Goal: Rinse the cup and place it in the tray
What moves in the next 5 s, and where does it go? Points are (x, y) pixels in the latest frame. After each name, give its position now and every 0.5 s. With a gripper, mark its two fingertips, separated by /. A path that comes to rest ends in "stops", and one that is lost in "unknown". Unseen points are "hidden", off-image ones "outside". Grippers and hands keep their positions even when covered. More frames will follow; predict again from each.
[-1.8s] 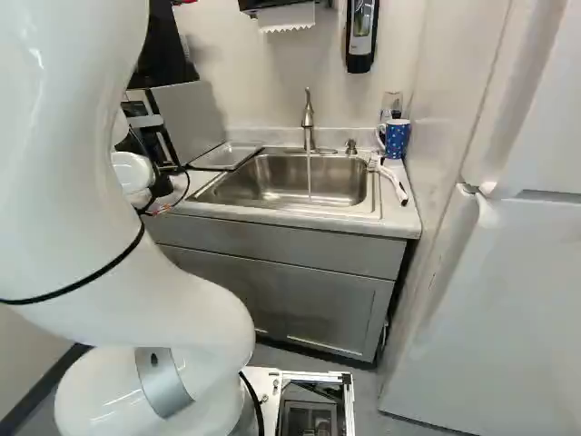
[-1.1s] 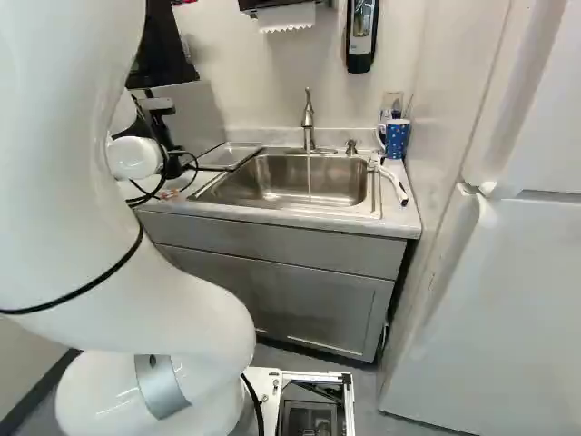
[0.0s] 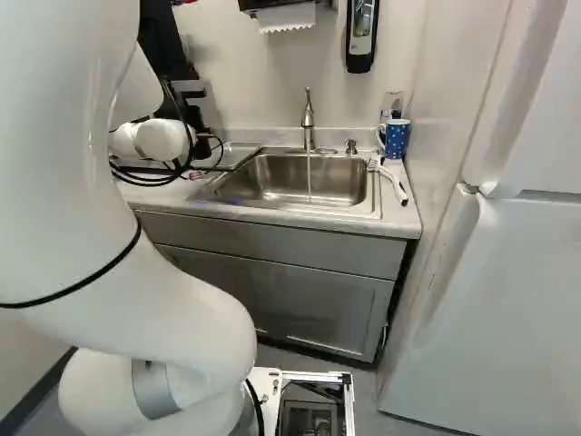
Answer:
black cup: (195, 134) (212, 130) (228, 128) (241, 127) (254, 133) (265, 142) (270, 152) (273, 154) (283, 157) (292, 159) (298, 161)
robot gripper: (185, 130)/(208, 130) (202, 127)/(224, 127) (218, 126)/(241, 126) (231, 126)/(254, 126) (244, 132)/(267, 132) (255, 141)/(277, 142) (260, 151)/(281, 152) (263, 154)/(285, 154) (272, 156)/(295, 157) (281, 158)/(304, 159) (287, 160)/(310, 161)

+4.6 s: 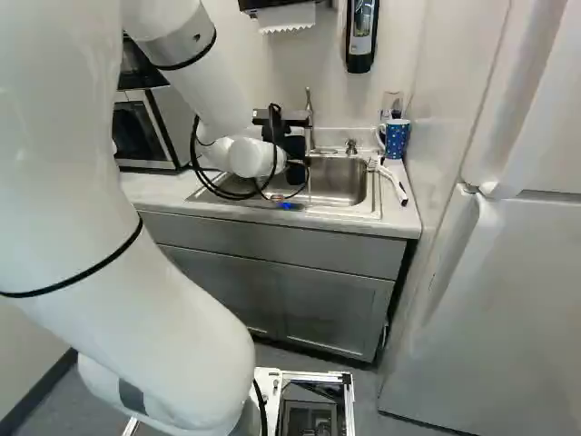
black cup: (294, 160) (299, 161) (304, 162) stops
robot gripper: (283, 159)/(306, 160) (288, 160)/(311, 161) (293, 161)/(316, 162) stops

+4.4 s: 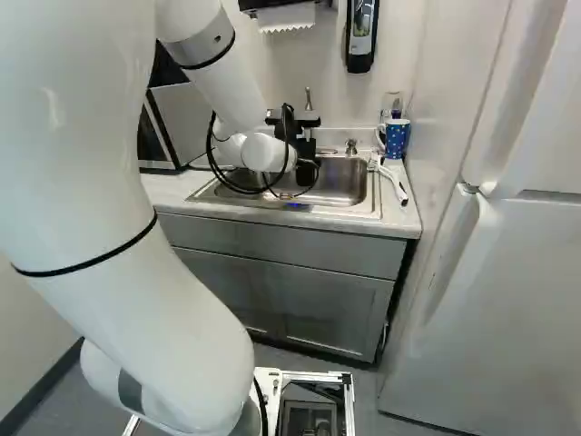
black cup: (306, 162) (306, 162) (306, 162) (306, 162) (306, 162) (303, 162) (300, 162) (291, 158) (278, 148) (269, 138) (264, 133)
robot gripper: (295, 160)/(317, 161) (295, 160)/(317, 161) (295, 160)/(317, 161) (295, 160)/(317, 161) (295, 160)/(317, 161) (292, 160)/(315, 161) (289, 161)/(312, 162) (280, 157)/(302, 158) (267, 147)/(290, 148) (259, 137)/(281, 138) (253, 131)/(276, 132)

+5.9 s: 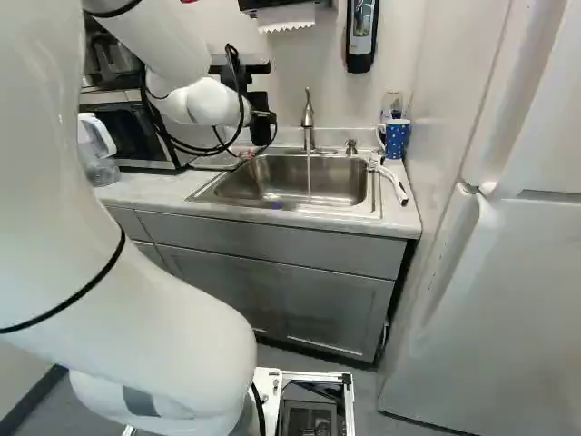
robot gripper: (247, 116)/(271, 117) (248, 115)/(271, 119) (249, 112)/(270, 122) (251, 109)/(268, 125) (254, 107)/(265, 127) (257, 106)/(263, 128) (261, 106)/(259, 128) (263, 106)/(257, 128) stops

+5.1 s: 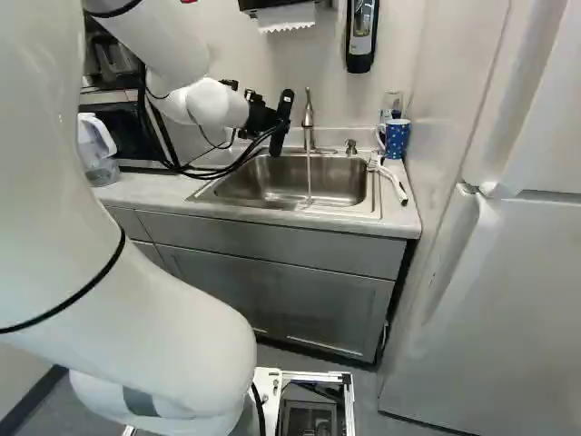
black cup: (261, 117) (261, 117) (261, 117) (260, 117) (260, 118) (260, 118) (259, 117) (259, 117) (257, 117) (250, 116) (239, 115)
robot gripper: (266, 107)/(255, 127) (263, 106)/(257, 128) (261, 105)/(260, 128) (256, 106)/(263, 128) (253, 108)/(266, 126) (251, 110)/(269, 124) (248, 112)/(271, 121) (247, 115)/(270, 118) (246, 115)/(269, 116) (239, 114)/(262, 115) (229, 114)/(251, 115)

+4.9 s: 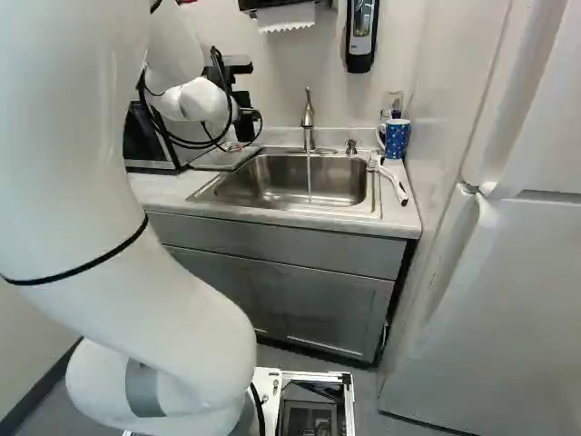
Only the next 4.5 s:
black cup: (241, 115) (231, 115) (222, 119) (212, 123) (212, 132) (215, 143) stops
robot gripper: (231, 114)/(253, 115) (221, 114)/(243, 114) (212, 117)/(234, 118) (202, 121)/(224, 121) (202, 130)/(224, 130) (205, 140)/(227, 140) (201, 138)/(232, 138) (197, 133)/(235, 133) (195, 124)/(234, 124) (193, 114)/(232, 114)

